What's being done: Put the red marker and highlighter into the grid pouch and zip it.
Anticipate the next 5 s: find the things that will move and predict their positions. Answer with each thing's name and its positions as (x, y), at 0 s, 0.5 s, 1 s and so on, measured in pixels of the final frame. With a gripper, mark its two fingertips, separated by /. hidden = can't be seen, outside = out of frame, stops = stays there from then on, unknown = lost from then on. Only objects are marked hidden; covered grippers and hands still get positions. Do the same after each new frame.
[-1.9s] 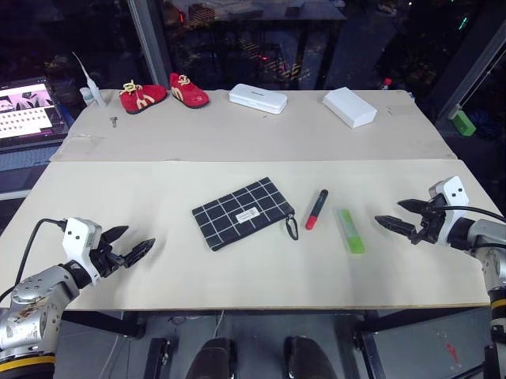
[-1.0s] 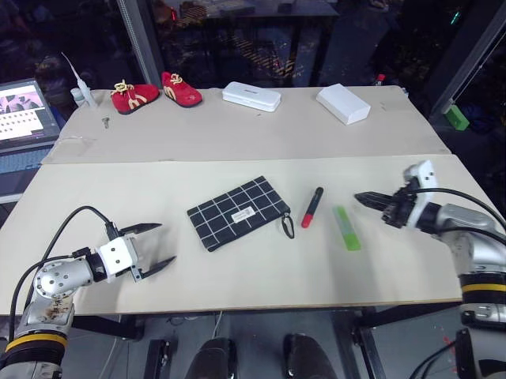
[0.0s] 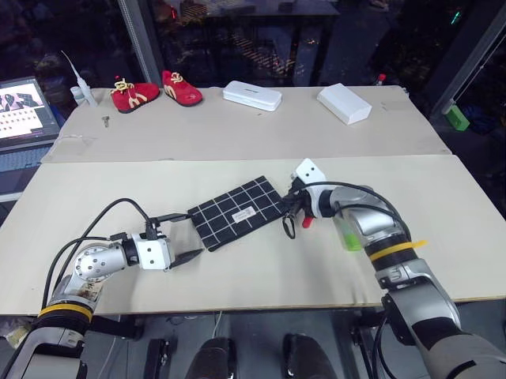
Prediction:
black grid zipper pouch: (243, 214) (241, 214) (240, 215) (240, 212) (239, 209) (236, 202) (229, 191) (228, 187) (232, 188) (235, 189) (247, 187)
left gripper: (193, 215)/(204, 249) (196, 215)/(206, 250) (206, 215)/(212, 250) (215, 217)/(219, 239) (224, 220)/(226, 229) (227, 216)/(229, 219) (220, 205)/(222, 207) (218, 200)/(221, 203) (222, 201)/(225, 204) (223, 201)/(226, 204) (232, 196)/(235, 199)
right gripper: (277, 202)/(277, 205) (276, 205)/(276, 208) (274, 208)/(274, 211) (275, 207)/(275, 210) (275, 206)/(275, 210) (282, 198)/(275, 205) (288, 182)/(272, 193) (284, 176)/(268, 186) (276, 182)/(270, 187) (249, 201)/(247, 204) (226, 208)/(225, 212)

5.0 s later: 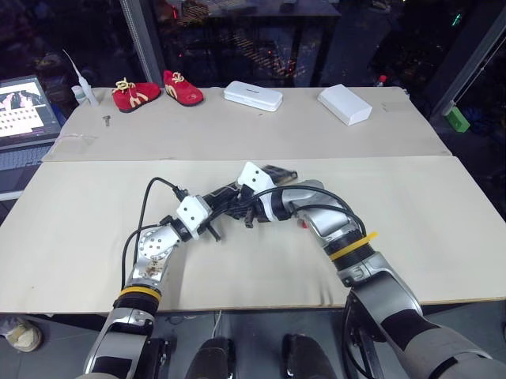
black grid zipper pouch: (247, 187) (248, 186) (247, 186) (248, 186) (249, 186) (251, 186) (258, 189) (259, 189) (256, 191) (254, 191) (258, 187)
green highlighter: hidden (350, 231) (350, 231) (351, 230) (351, 229) (348, 159) (313, 175) (315, 181) hidden hidden (266, 188)
left gripper: (232, 196)/(235, 199) (234, 196)/(237, 199) (232, 197)/(236, 201) (232, 196)/(235, 199) (232, 195)/(235, 198) (234, 194)/(237, 197) (241, 199)/(244, 202) stops
right gripper: (226, 208)/(225, 212) (283, 196)/(273, 216) (362, 197)/(340, 208) (357, 212)/(341, 219) (351, 226)/(342, 231) (351, 156)/(340, 167) (318, 169)/(313, 182) (318, 174)/(315, 186) (274, 188)/(273, 196) (241, 195)/(241, 204) (298, 156)/(282, 180)

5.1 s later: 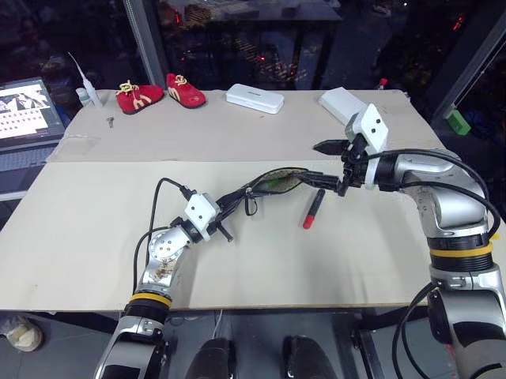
black marker with red cap: (315, 209) (315, 209) (316, 210) (321, 211) (326, 205) (311, 177) (295, 187) hidden (257, 183) (262, 190) (261, 190)
right gripper: (312, 148)/(293, 174) (330, 189)/(304, 197) (330, 195)/(305, 204) (324, 201)/(305, 207) (322, 197)/(316, 201) (304, 171)/(302, 178) (280, 182)/(280, 191) (260, 181)/(256, 196) (289, 156)/(286, 180) (304, 189)/(296, 209) (263, 197)/(254, 208)

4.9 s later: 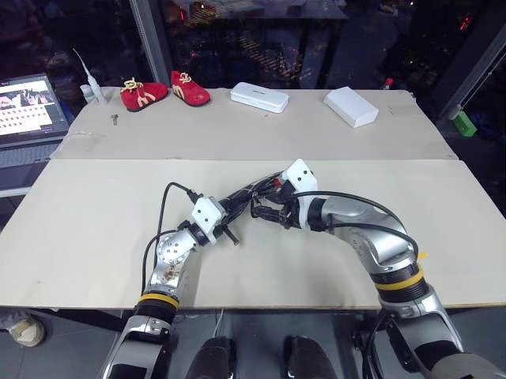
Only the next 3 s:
black grid zipper pouch: (261, 192) (264, 189) (266, 191) (267, 192) (273, 201) (280, 213) (284, 222)
left gripper: (247, 201)/(250, 204) (247, 201)/(251, 204) (247, 201)/(251, 204) (247, 201)/(251, 204) (253, 203)/(259, 216) (260, 207)/(269, 231) (263, 207)/(276, 238)
right gripper: (263, 196)/(252, 209) (261, 201)/(259, 205) (299, 192)/(298, 195) (338, 184)/(336, 186) (348, 196)/(334, 207) (365, 209)/(348, 224) (381, 217)/(362, 233)

